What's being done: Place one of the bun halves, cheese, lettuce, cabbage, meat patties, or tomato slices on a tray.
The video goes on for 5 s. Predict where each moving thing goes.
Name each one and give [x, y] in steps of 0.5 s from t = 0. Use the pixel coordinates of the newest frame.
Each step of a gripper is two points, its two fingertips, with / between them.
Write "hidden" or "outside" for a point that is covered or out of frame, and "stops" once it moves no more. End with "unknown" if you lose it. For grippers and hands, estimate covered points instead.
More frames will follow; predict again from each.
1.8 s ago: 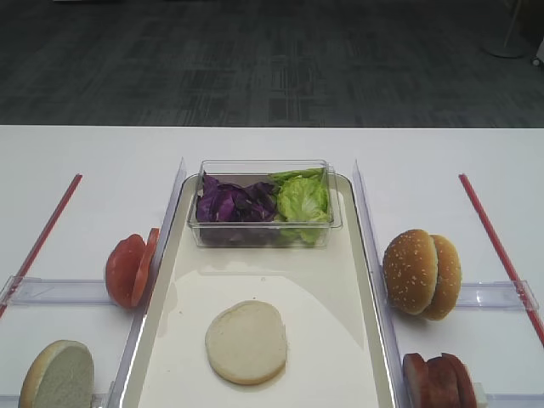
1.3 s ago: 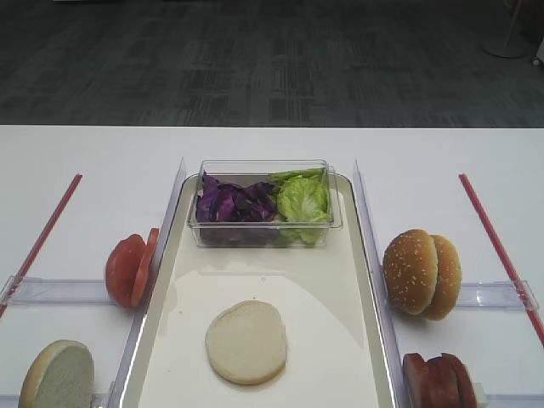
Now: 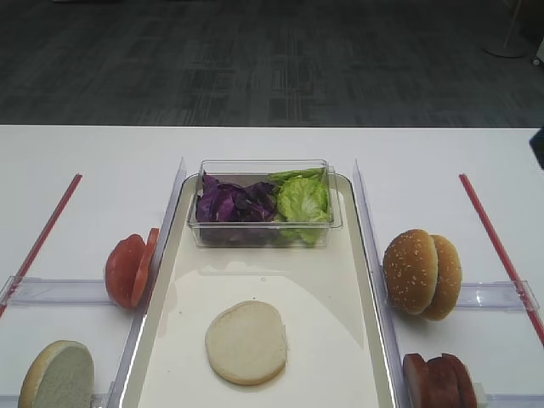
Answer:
robot's right gripper: outside [439, 129]/[494, 118] [372, 99]/[421, 95] [333, 96]/[375, 95] [288, 131]/[327, 126] [286, 159]/[323, 153] [282, 181]/[312, 176] [288, 191]/[318, 185] [290, 205]/[318, 200] [298, 203]/[310, 201] [302, 202]/[309, 200]

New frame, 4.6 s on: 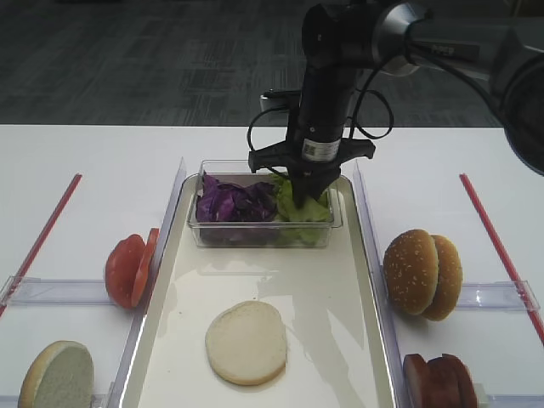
green lettuce leaf: [303, 201] [305, 194] [305, 186] [282, 174] [264, 210] [254, 285] [239, 334] [246, 339] [248, 341] [248, 341] [249, 337]
robot's right gripper: [299, 203]/[309, 201] [302, 201]/[309, 200] [302, 185]/[306, 184] [280, 170]/[284, 169] [259, 208]/[263, 207] [249, 282]/[254, 280] [229, 326]/[234, 323] [238, 333]/[243, 330] [238, 335]/[243, 332] [220, 348]/[260, 321] [211, 335]/[254, 307]

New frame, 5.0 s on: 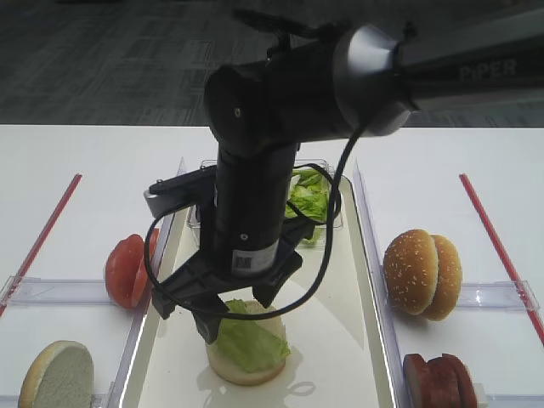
robot's right gripper: [211, 335]/[254, 307] [220, 249]/[265, 233] [289, 180]/[330, 176] [387, 150]/[427, 150] [464, 147]/[509, 150] [532, 134]/outside outside outside outside outside outside

